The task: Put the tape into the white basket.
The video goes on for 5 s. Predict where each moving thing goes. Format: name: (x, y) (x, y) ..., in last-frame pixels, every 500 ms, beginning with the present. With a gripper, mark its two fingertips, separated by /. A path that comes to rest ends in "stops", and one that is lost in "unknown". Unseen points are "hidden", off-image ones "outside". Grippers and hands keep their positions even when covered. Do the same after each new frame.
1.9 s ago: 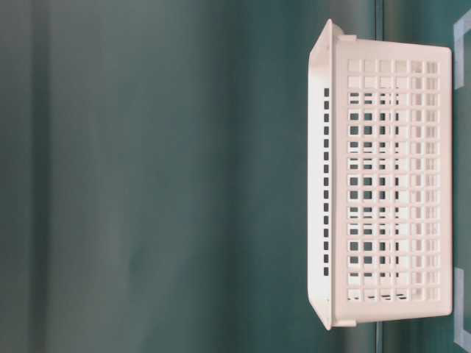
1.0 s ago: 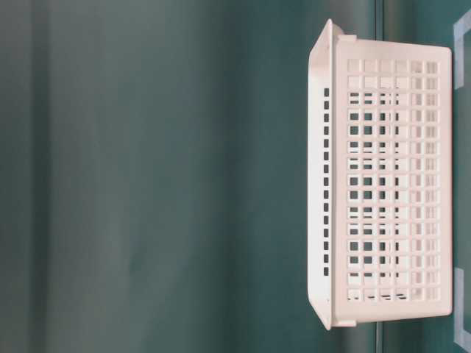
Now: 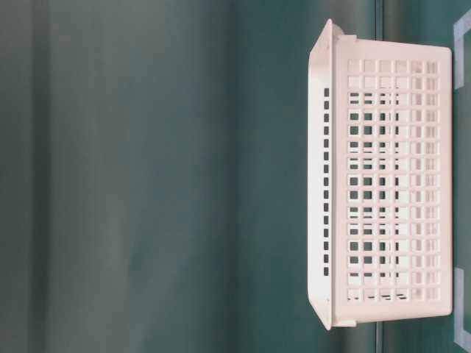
black robot gripper: outside outside outside outside (383, 16)/(427, 0) (408, 59)/(461, 13) (435, 68)/(466, 36) (463, 76)/(470, 58) (470, 81)/(470, 68) outside outside

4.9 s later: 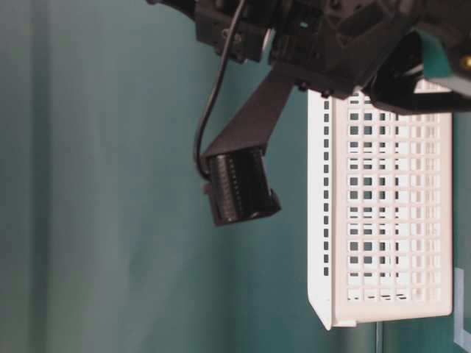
teal tape roll: hidden hidden hidden hidden hidden hidden (468, 132) (431, 133) (386, 124) (347, 123) (310, 131)
black robot gripper: outside outside outside outside outside outside outside (414, 128)/(431, 129) (397, 119)/(413, 119) (355, 119)/(369, 120) (314, 130)/(327, 135)

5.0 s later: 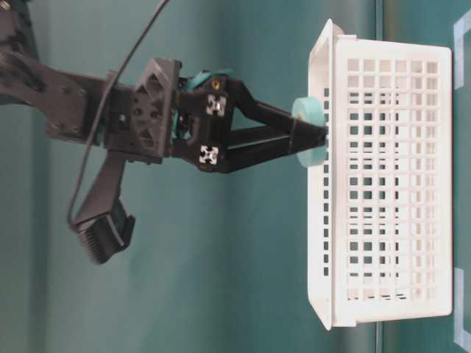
teal tape roll: (309, 132) (289, 121) (287, 119) (287, 119) (313, 116) (420, 99) (420, 97) stops
black robot gripper: (313, 131)/(325, 136) (290, 116)/(302, 129) (286, 113)/(300, 128) (285, 112)/(299, 128) (285, 112)/(300, 128) (266, 109)/(285, 130) (192, 124)/(198, 143) (118, 139)/(111, 155) (68, 135)/(44, 145) (37, 102)/(17, 108) (47, 40)/(38, 43)

